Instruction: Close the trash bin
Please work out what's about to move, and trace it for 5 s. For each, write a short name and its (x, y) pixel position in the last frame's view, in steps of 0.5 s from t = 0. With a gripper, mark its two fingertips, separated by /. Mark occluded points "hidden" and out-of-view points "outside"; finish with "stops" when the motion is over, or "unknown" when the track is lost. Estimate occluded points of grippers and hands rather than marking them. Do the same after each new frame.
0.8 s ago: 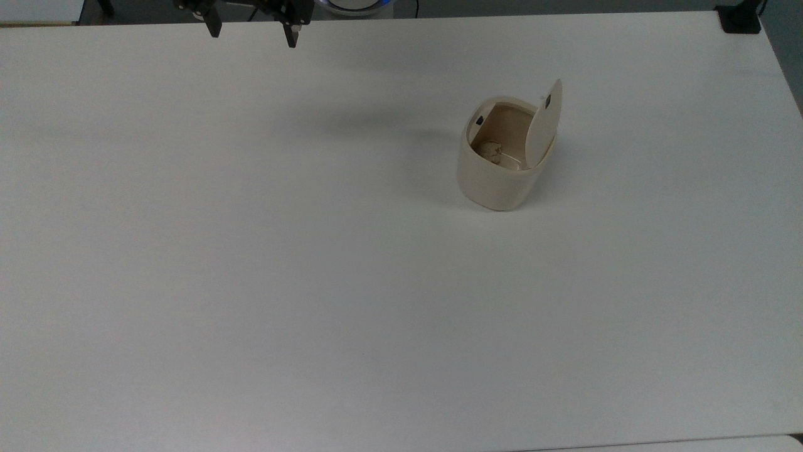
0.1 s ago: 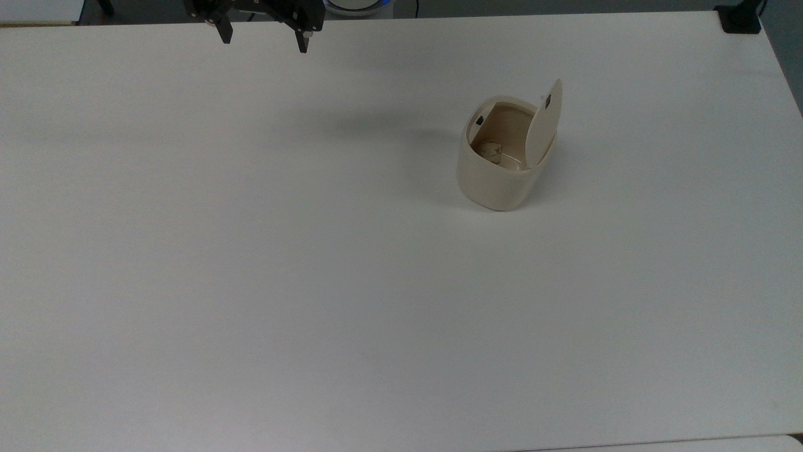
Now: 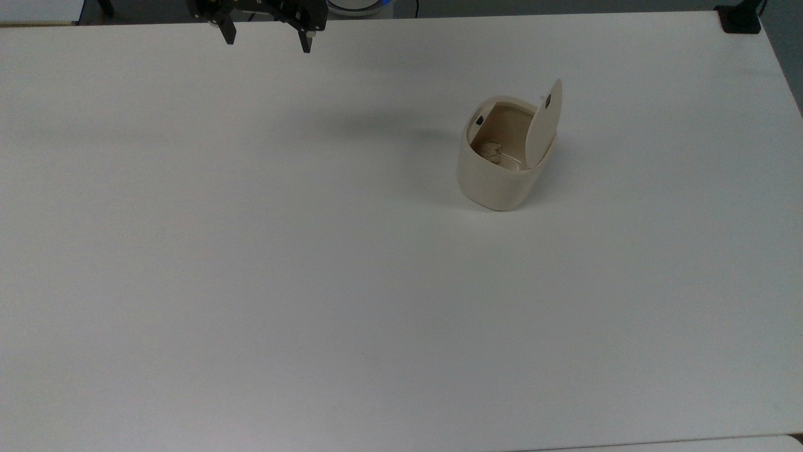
beige trash bin lid: (543, 124) (543, 124) (543, 124) (543, 124) (543, 124) (540, 124) (533, 124) (520, 127) (512, 132) stops
gripper: (235, 38)/(304, 46) (277, 51)/(347, 52) (385, 65)/(410, 56) (482, 62)/(483, 61) (542, 80)/(543, 80) (551, 115)/(551, 115) (531, 108)/(532, 108) (512, 116)/(512, 115) (493, 127)/(493, 127) (493, 127)/(493, 127) (467, 108)/(468, 107)

